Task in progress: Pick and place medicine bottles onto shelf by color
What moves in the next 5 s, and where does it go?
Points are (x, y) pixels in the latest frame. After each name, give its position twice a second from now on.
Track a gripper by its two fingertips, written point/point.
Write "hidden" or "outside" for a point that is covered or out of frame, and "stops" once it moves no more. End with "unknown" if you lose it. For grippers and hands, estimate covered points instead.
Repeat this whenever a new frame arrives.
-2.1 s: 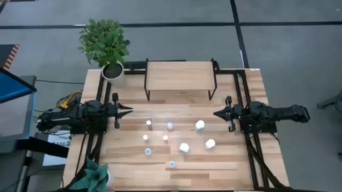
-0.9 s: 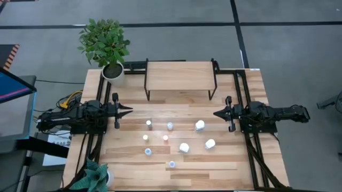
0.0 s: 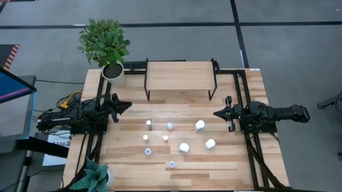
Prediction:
robot's left gripper: (132, 102)/(132, 103) (129, 95)/(129, 95) (129, 94)/(129, 95) (126, 92)/(126, 93) (136, 90)/(136, 91) (150, 99)/(150, 101) (153, 99)/(154, 101) (154, 99)/(154, 101) (153, 100)/(154, 101) (153, 97)/(153, 98) (153, 97)/(153, 98)
robot's right gripper: (213, 114)/(213, 113) (214, 112)/(214, 111) (215, 106)/(215, 106) (235, 95)/(234, 95) (224, 91)/(224, 91) (218, 102)/(218, 102) (214, 123)/(215, 118) (206, 130)/(206, 121) (206, 125)/(206, 116) (202, 126)/(202, 118) (201, 128)/(200, 119)

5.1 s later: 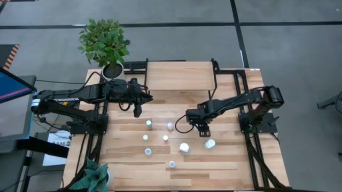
white medicine bottle with blue label: (200, 126) hidden hidden (198, 73) (203, 68) (202, 66) (200, 65) stops
robot's right gripper: (200, 128)/(200, 120) (201, 127)/(201, 122) (197, 104)/(198, 98) (200, 67)/(202, 61) (203, 69)/(204, 64) (203, 71)/(203, 65) (201, 67)/(202, 60) (201, 68)/(202, 61) (200, 68)/(201, 61) (199, 65)/(202, 58) (210, 88)/(213, 81)

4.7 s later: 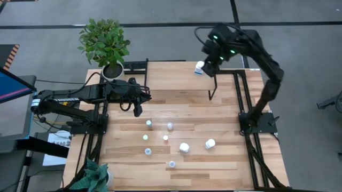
robot's right gripper: (201, 70)/(205, 63) (217, 106)/(220, 99) (226, 136)/(228, 127) (221, 148)/(219, 139) (213, 147)/(211, 138) (213, 147)/(211, 139) (209, 147)/(206, 139) (212, 148)/(208, 140) (212, 147)/(209, 138) (212, 145)/(210, 139) (207, 124)/(207, 118)

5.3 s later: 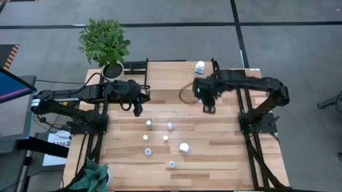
white medicine bottle with blue label: (203, 99) (201, 79) (201, 75) stops
robot's right gripper: (205, 102)/(206, 96) (205, 82)/(206, 77) (206, 77)/(207, 72) (204, 77)/(206, 70) (203, 78)/(204, 71) (203, 78)/(204, 71) (201, 77)/(202, 69) (202, 75)/(203, 65) (201, 71)/(204, 60) (201, 89)/(207, 80) (195, 131)/(197, 119)

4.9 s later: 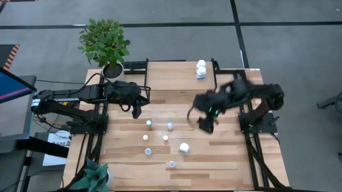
robot's right gripper: (196, 122)/(200, 111) (188, 152)/(189, 140) (182, 155)/(187, 145) (181, 158)/(185, 147) (184, 153)/(188, 142) (185, 149)/(190, 138) (184, 152)/(187, 141) (183, 152)/(186, 142) (181, 152)/(184, 142) (182, 151)/(185, 145) (192, 129)/(194, 123)

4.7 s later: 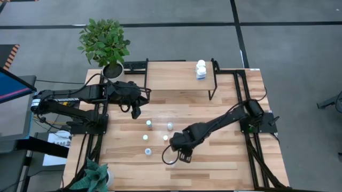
robot's left gripper: (148, 100)/(149, 102) (149, 100)/(149, 102) (149, 100)/(149, 101) (149, 100)/(149, 101) (149, 100)/(149, 101) (149, 100)/(149, 101) (149, 102)/(150, 104) (152, 115)/(152, 122) (149, 120)/(149, 127) stops
robot's right gripper: (186, 149)/(187, 144) (200, 114)/(203, 109) (207, 86)/(209, 80) (205, 84)/(206, 78) (203, 83)/(205, 76) (202, 77)/(205, 69) (209, 93)/(211, 85) (215, 114)/(219, 107) (205, 132)/(210, 125) (201, 135)/(206, 128) (201, 135)/(206, 128)

